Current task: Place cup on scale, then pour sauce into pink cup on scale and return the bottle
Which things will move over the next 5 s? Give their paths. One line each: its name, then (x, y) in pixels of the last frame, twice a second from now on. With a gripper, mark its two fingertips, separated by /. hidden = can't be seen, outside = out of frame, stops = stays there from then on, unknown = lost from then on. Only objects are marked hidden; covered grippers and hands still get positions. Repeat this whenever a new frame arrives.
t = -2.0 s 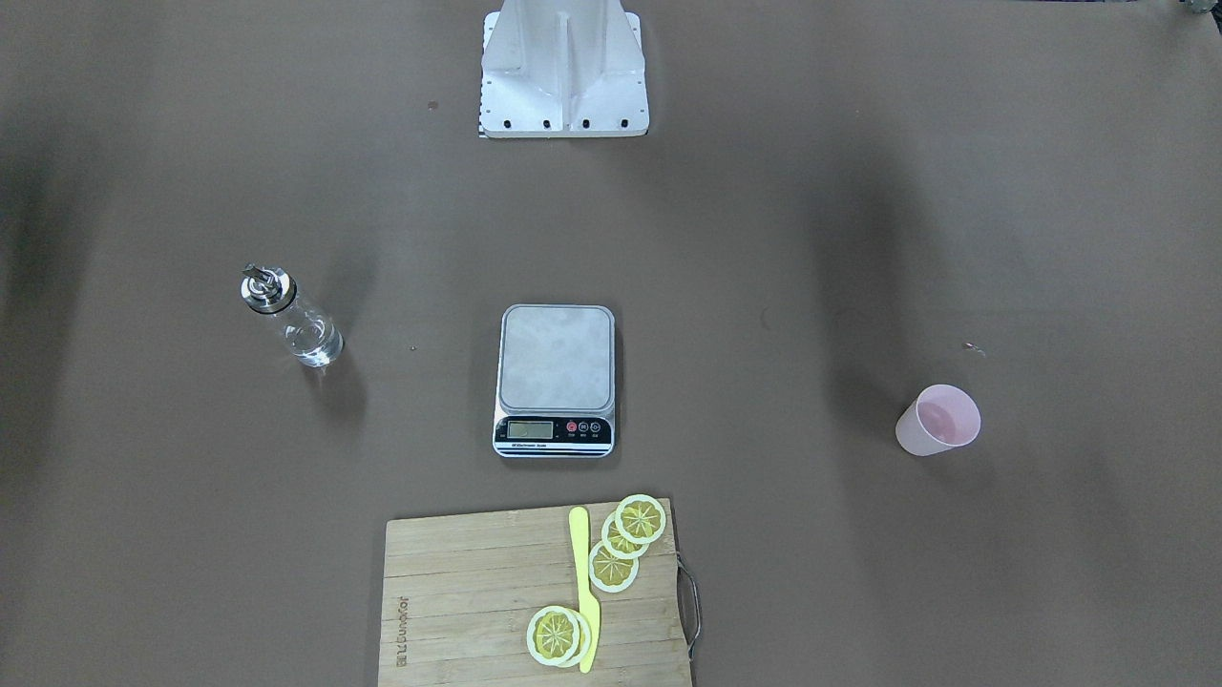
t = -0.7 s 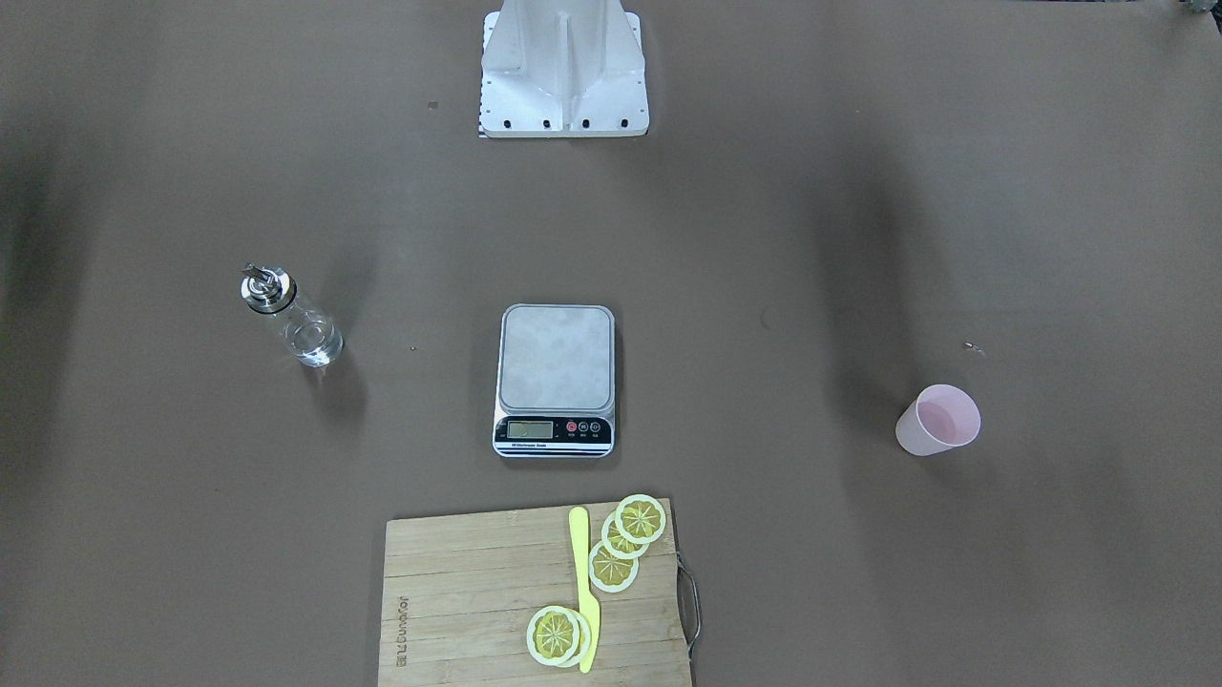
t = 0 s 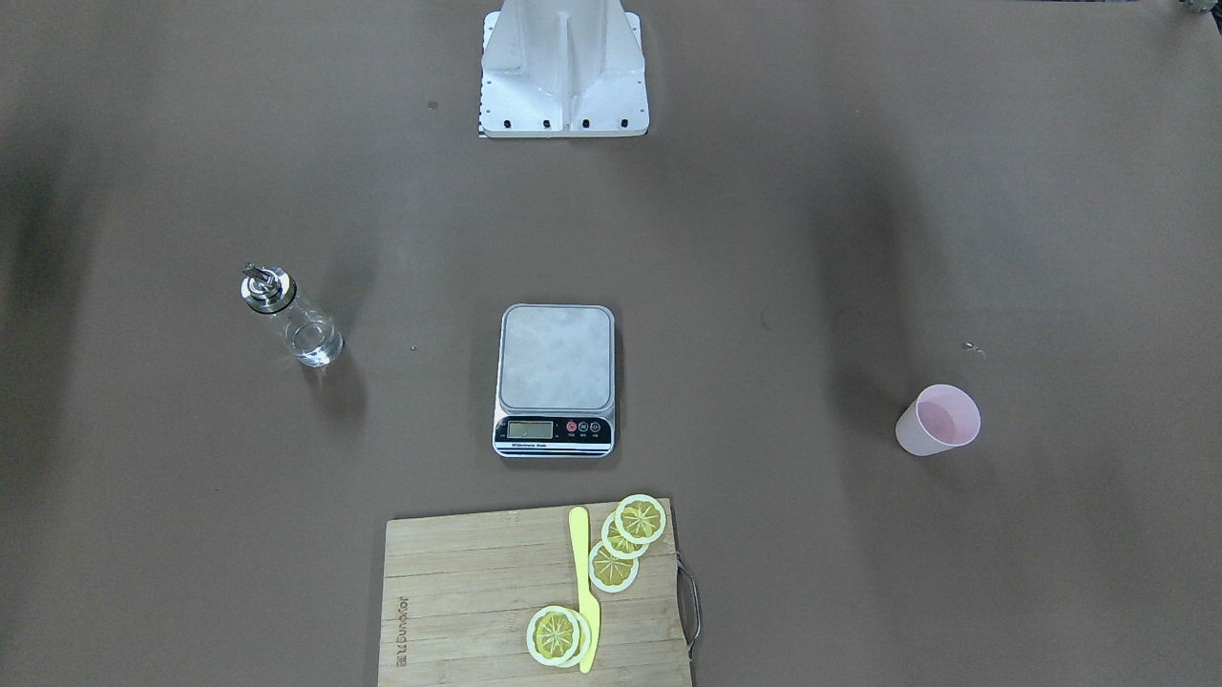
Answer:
pink cup: (938, 420) (938, 420) (938, 420) (938, 420) (938, 420) (938, 420) (936, 417) (934, 414) (834, 396) (731, 378) (636, 361)
robot's left gripper: outside outside outside/(1214, 324) (1078, 359)/(1010, 373) (1014, 385)/(949, 398) (1015, 400)/(953, 412) (985, 402)/(944, 409) (961, 405)/(959, 405) (977, 398)/(975, 399) (854, 367)/(851, 368) (650, 341)/(647, 343)

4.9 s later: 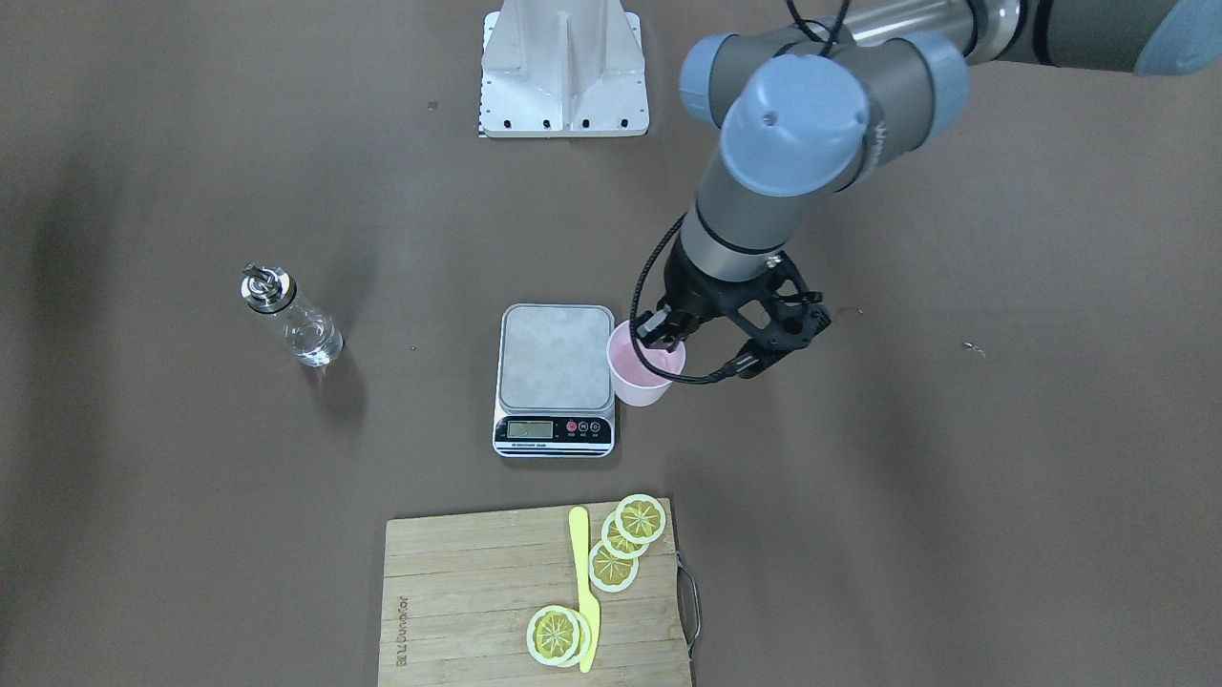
pink cup: (644, 363) (598, 351) (554, 340) stops
robot's left gripper: (677, 342)/(674, 343) (587, 332)/(585, 333) (576, 320)/(574, 322) (578, 320)/(574, 323) (605, 305)/(562, 329) (692, 279)/(629, 313) (761, 280)/(698, 312) (799, 287)/(738, 318) (813, 296)/(753, 326) (820, 300)/(758, 328) (825, 304)/(763, 332)
robot's right gripper: outside outside outside outside outside outside (25, 249)/outside (159, 202)/(68, 229) (241, 193)/(160, 214) (288, 208)/(209, 224) (309, 239)/(235, 256)

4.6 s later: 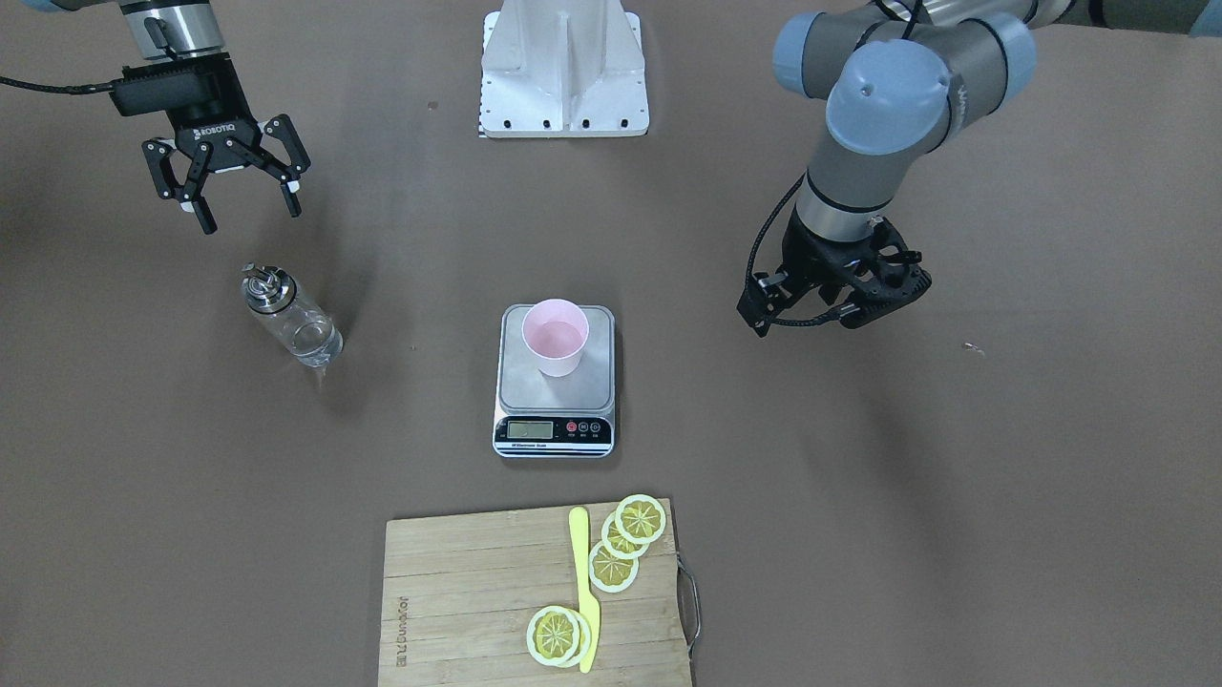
glass sauce bottle with metal spout: (294, 319) (294, 319) (294, 319) (294, 319) (294, 319) (294, 319) (293, 321) (299, 326) (326, 330) (351, 334) (372, 332)
robot's left gripper: (822, 301)/(760, 329) (826, 305)/(764, 333) (829, 308)/(766, 336) (831, 312)/(768, 340) (831, 319)/(768, 347) (829, 326)/(767, 353) (828, 326)/(766, 353) (835, 329)/(771, 355) (898, 347)/(828, 371) (1031, 369)/(947, 384) (1090, 371)/(1003, 385)
robot's right gripper: (294, 215)/(217, 231) (311, 245)/(238, 263) (322, 264)/(248, 281) (327, 282)/(255, 299) (330, 302)/(259, 319) (329, 317)/(257, 333) (330, 330)/(272, 343) (323, 341)/(269, 355) (352, 349)/(294, 359) (384, 350)/(332, 354) (398, 347)/(356, 347)

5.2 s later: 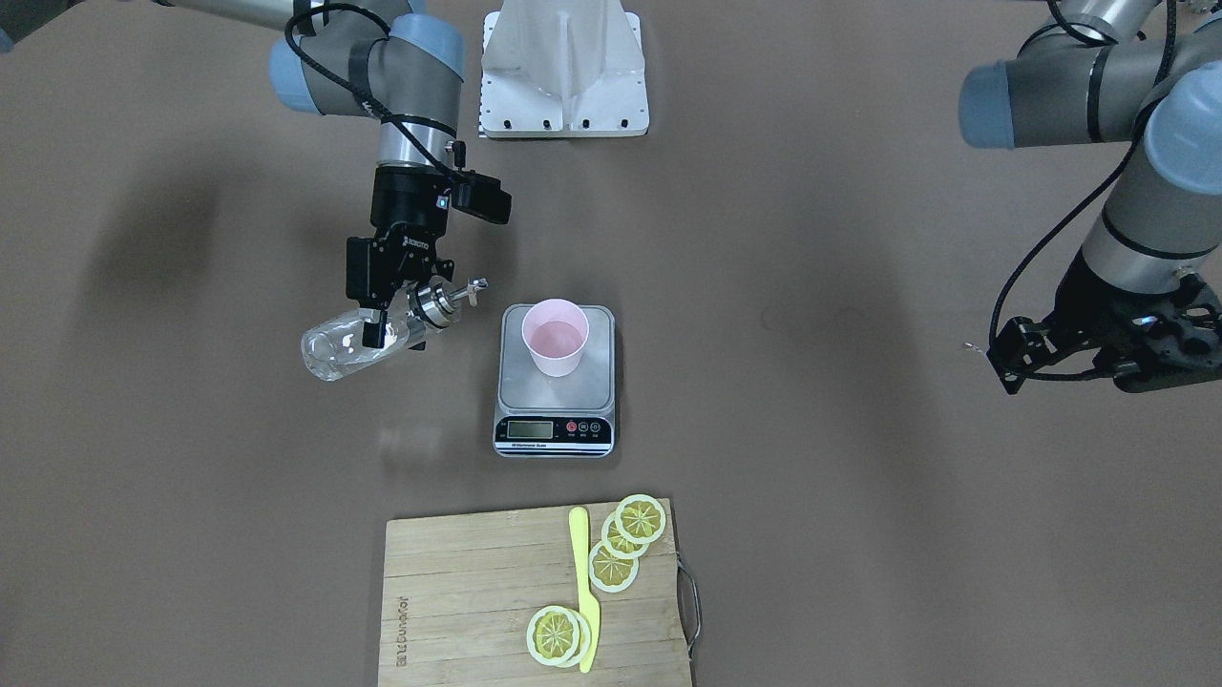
glass sauce bottle with metal spout: (380, 332) (394, 337) (407, 343) (412, 344) (406, 341) (401, 338) (384, 336) (347, 337) (300, 341) (201, 369) (149, 390)
robot's right gripper: (410, 348)/(372, 346) (419, 357)/(393, 350) (434, 364)/(420, 355) (430, 368)/(425, 355) (419, 367)/(419, 351) (409, 365)/(411, 346) (414, 367)/(408, 349) (415, 368)/(388, 358) (337, 360)/(284, 358) (225, 399)/(157, 406) (128, 438)/(62, 452)

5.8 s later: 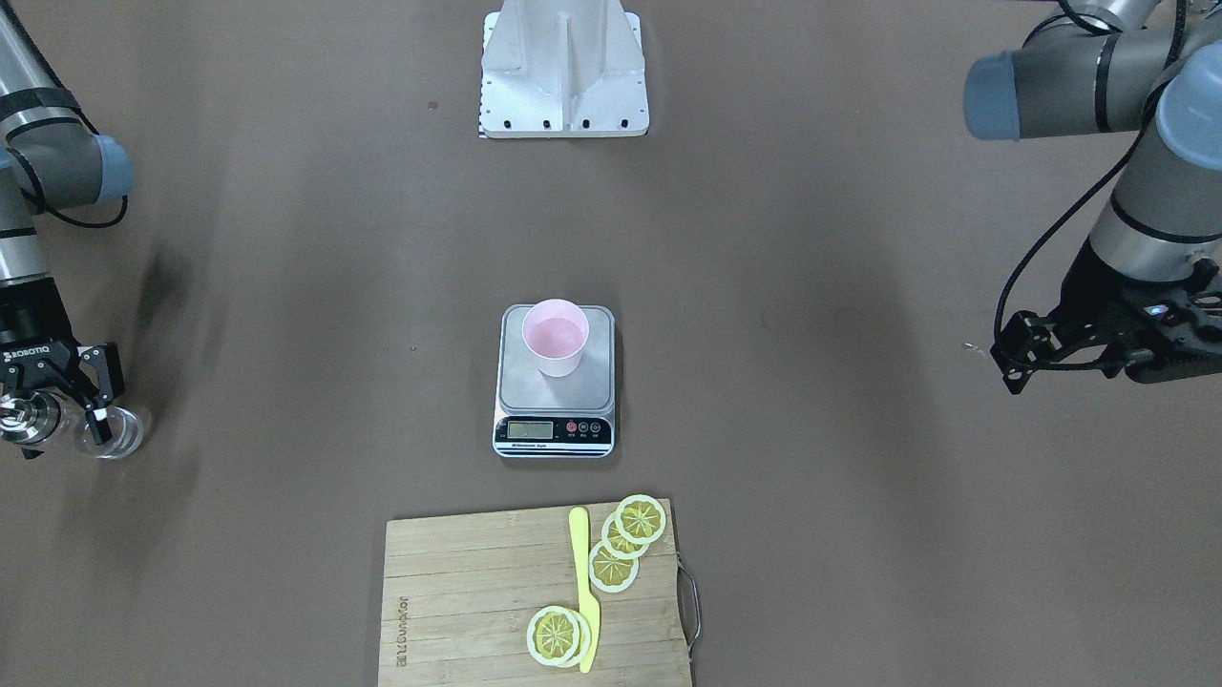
robot's left gripper: (1100, 371)/(1012, 385) (1100, 371)/(1013, 385) (1100, 371)/(1013, 385) (1100, 370)/(1013, 384) (1099, 370)/(1012, 384) (1100, 369)/(1012, 383) (1101, 369)/(1014, 382) (1111, 368)/(1022, 381) outside/(1154, 377) outside outside
robot's right gripper: (102, 440)/(41, 452) (104, 442)/(43, 455) (105, 427)/(29, 443) (82, 368)/outside (70, 311)/outside outside outside outside outside outside outside

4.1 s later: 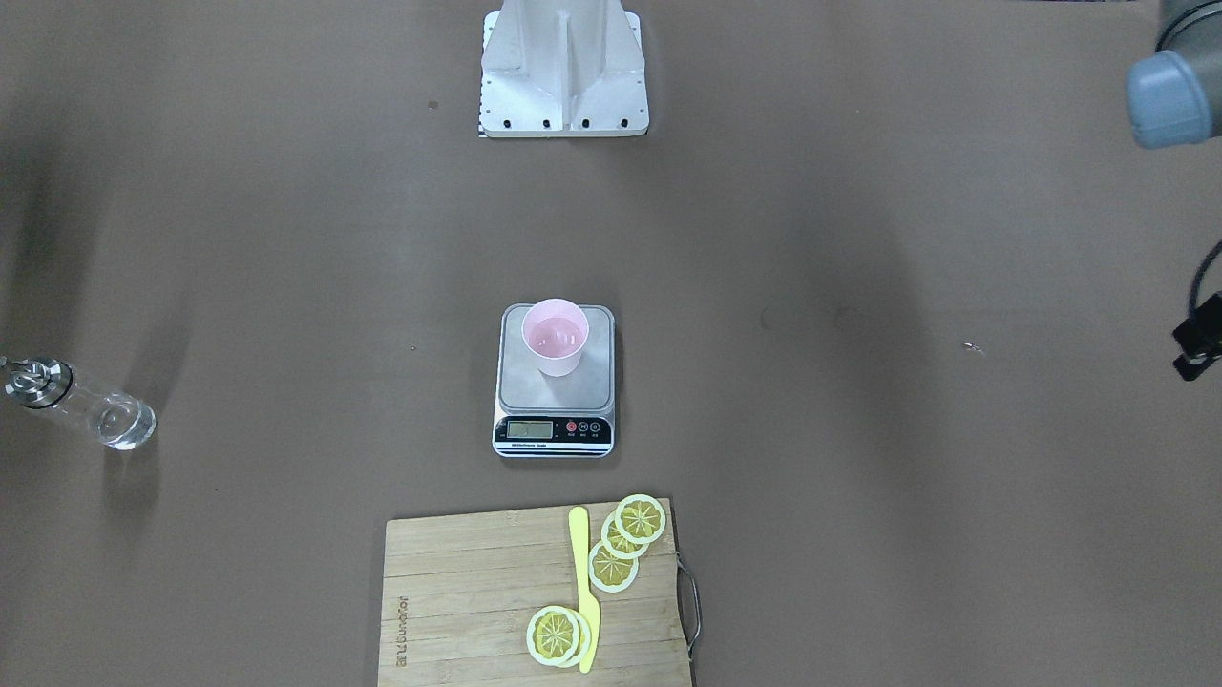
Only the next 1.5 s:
robot's left gripper: outside/(1187, 370) outside outside outside

